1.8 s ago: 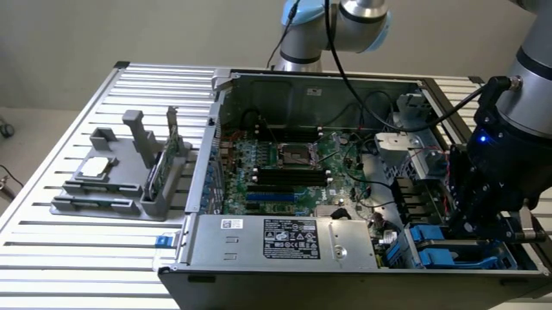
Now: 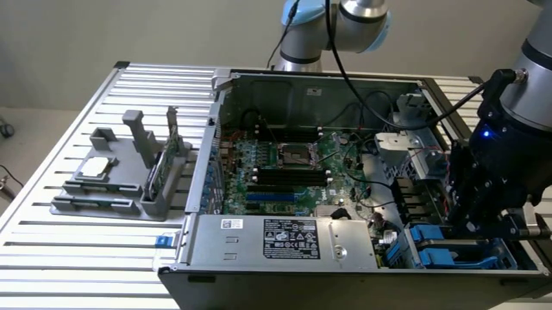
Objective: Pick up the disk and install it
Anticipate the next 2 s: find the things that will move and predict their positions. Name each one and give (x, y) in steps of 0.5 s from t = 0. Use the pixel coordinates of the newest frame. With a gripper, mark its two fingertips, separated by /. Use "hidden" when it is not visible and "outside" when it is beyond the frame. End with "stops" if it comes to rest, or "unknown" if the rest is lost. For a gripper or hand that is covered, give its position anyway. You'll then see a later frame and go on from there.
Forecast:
gripper: (460, 233)/(454, 222) (461, 230)/(456, 219) (456, 229)/(451, 219) (452, 228)/(447, 217) (449, 223)/(447, 219)

